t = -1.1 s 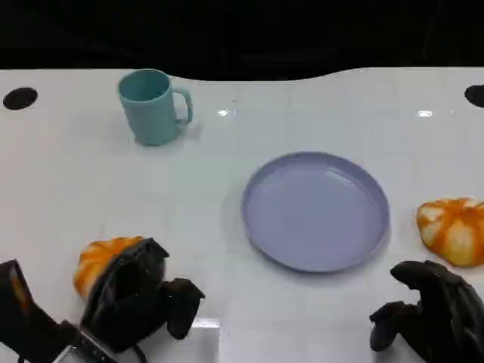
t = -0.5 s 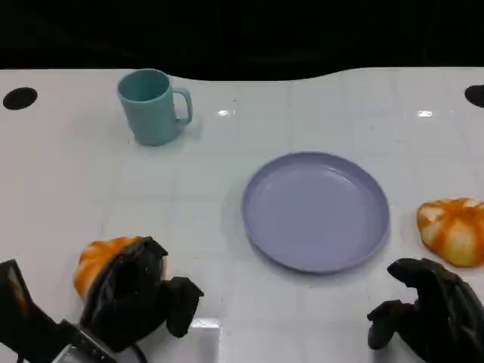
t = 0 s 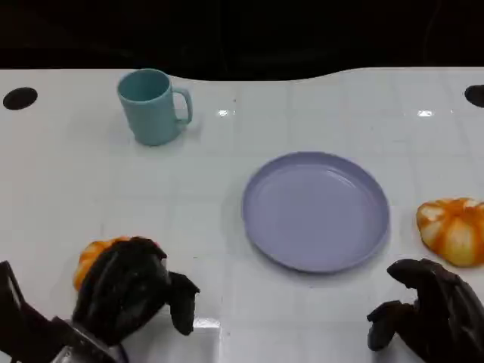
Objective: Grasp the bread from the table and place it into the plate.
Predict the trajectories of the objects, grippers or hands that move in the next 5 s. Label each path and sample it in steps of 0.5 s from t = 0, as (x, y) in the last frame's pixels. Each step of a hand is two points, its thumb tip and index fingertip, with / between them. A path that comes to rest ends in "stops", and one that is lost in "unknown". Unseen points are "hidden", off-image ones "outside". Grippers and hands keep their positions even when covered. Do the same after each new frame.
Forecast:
orange striped bread ring: (120, 274) (120, 274) (120, 274) (120, 274) (119, 272) (115, 265) (111, 256) (122, 239) (163, 206) (214, 187) (264, 188)
left black robot hand: (185, 332)/(165, 268) (186, 312)/(188, 244) (167, 311)/(180, 211) (140, 319)/(165, 217) (121, 309)/(154, 231) (117, 290)/(149, 235) (125, 276)/(146, 238) (148, 257)/(157, 224) (189, 222)/(199, 194) (239, 205)/(250, 178) (290, 208)/(299, 182)
right black robot hand: (374, 347)/(389, 270) (376, 349)/(391, 271) (377, 350)/(391, 272) (377, 351)/(391, 273) stops

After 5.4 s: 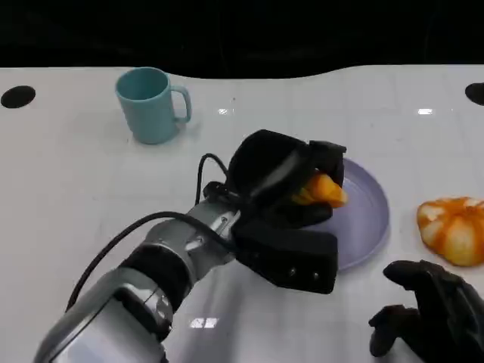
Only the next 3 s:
orange striped bread ring: (304, 189) (320, 221) (295, 228) stops
left black robot hand: (330, 211)/(339, 185) (310, 237)/(345, 157) (295, 230)/(339, 142) (280, 228)/(303, 142) (234, 272)/(228, 237) (203, 334)/(181, 272) (195, 346)/(172, 282)

